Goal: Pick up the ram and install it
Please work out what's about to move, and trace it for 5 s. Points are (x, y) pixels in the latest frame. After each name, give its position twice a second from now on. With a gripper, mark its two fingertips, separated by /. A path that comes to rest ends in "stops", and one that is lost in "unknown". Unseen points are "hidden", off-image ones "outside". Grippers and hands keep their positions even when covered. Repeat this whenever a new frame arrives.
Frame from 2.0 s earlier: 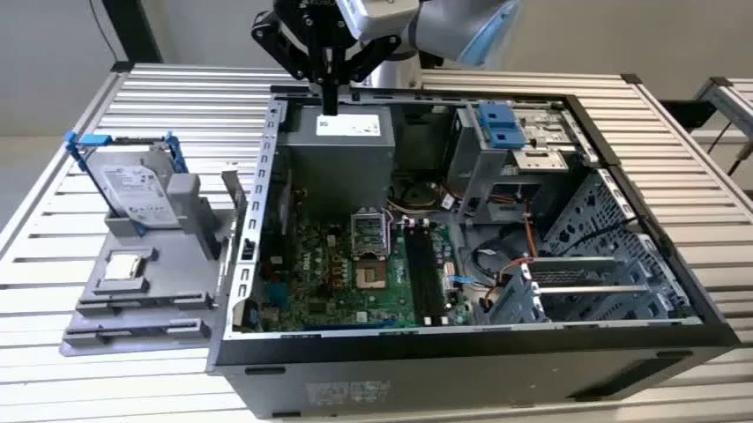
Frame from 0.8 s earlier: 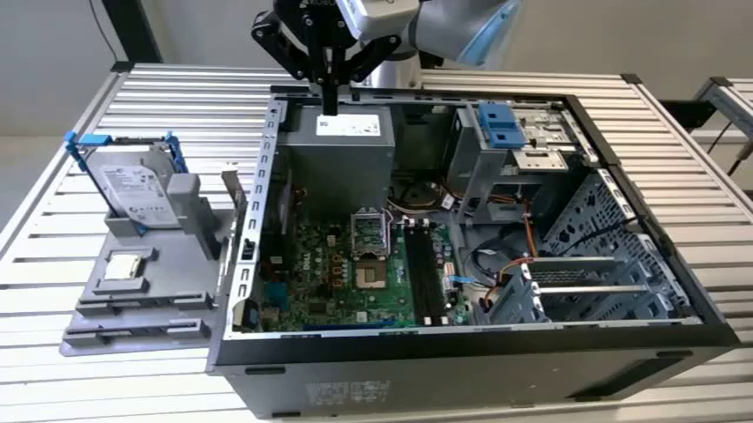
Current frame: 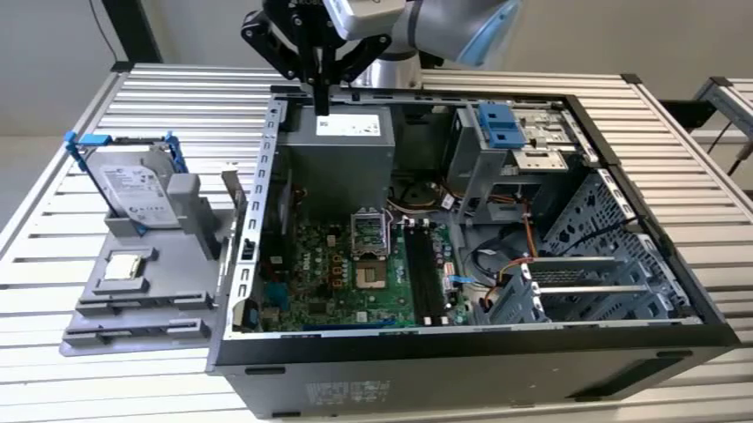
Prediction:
gripper: (321, 111)/(321, 111) (311, 111)/(311, 111) (299, 111)/(299, 111) (284, 111)/(284, 111) (269, 111)/(269, 111) (252, 111)/(252, 111) (237, 111)/(237, 111) (220, 111)/(220, 111) (201, 111)/(201, 111) (182, 111)/(182, 111) (164, 111)/(164, 111)

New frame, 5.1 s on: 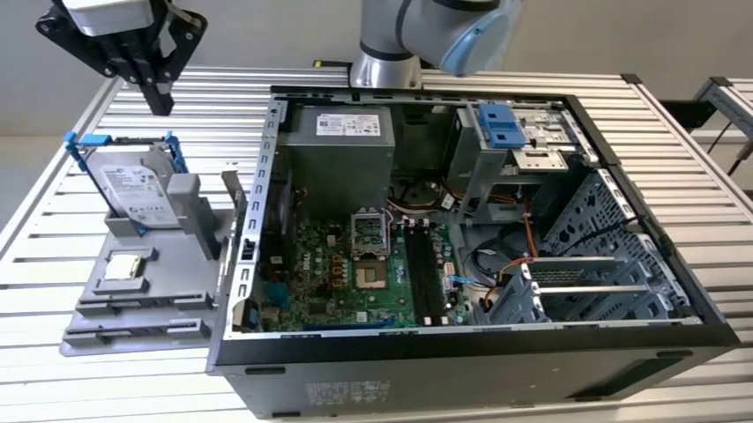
gripper: (161, 111)/(161, 111) (151, 111)/(151, 111) (147, 111)/(147, 111) (136, 111)/(136, 111) (123, 111)/(123, 111) (106, 111)/(106, 111) (87, 111)/(87, 111) (69, 111)/(69, 111) (68, 111)/(68, 111) (64, 118)/(64, 118) (60, 126)/(60, 126)

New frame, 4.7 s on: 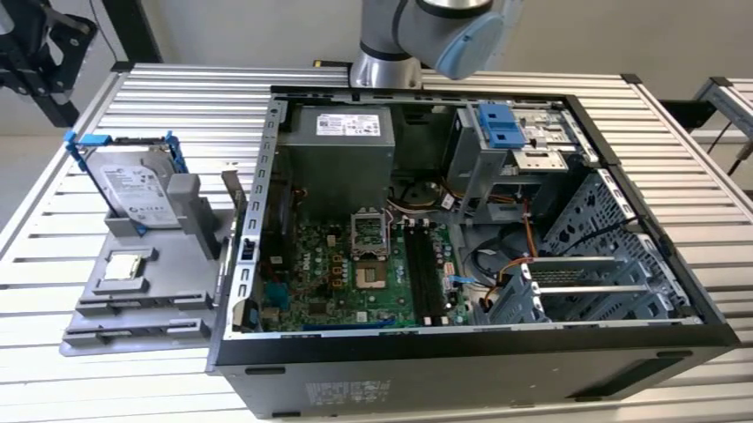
gripper: (62, 122)/(62, 122) (60, 128)/(60, 128) (55, 138)/(55, 138) (49, 151)/(49, 151) (42, 164)/(42, 164) (39, 173)/(39, 173) (37, 178)/(37, 178) (40, 182)/(40, 182) (34, 198)/(34, 198) (23, 219)/(23, 219) (24, 223)/(24, 223)

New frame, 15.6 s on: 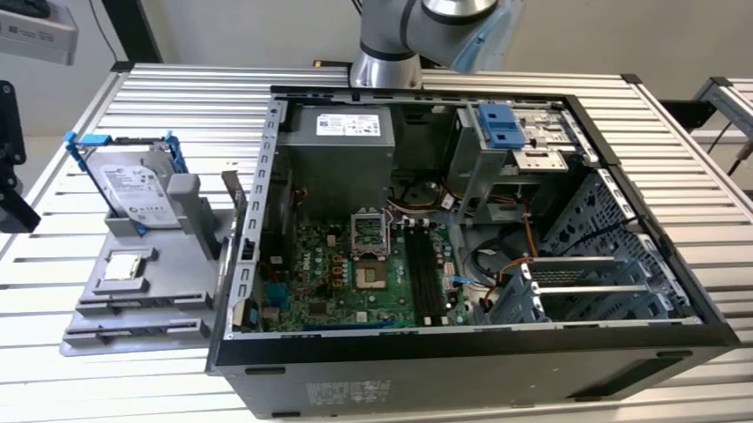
gripper: (11, 231)/(11, 231) (13, 231)/(13, 231) (13, 232)/(13, 232) (13, 232)/(13, 232) (13, 232)/(13, 232) (23, 180)/outside (23, 180)/outside (25, 181)/outside (33, 187)/outside (40, 194)/outside (43, 198)/(1, 289)

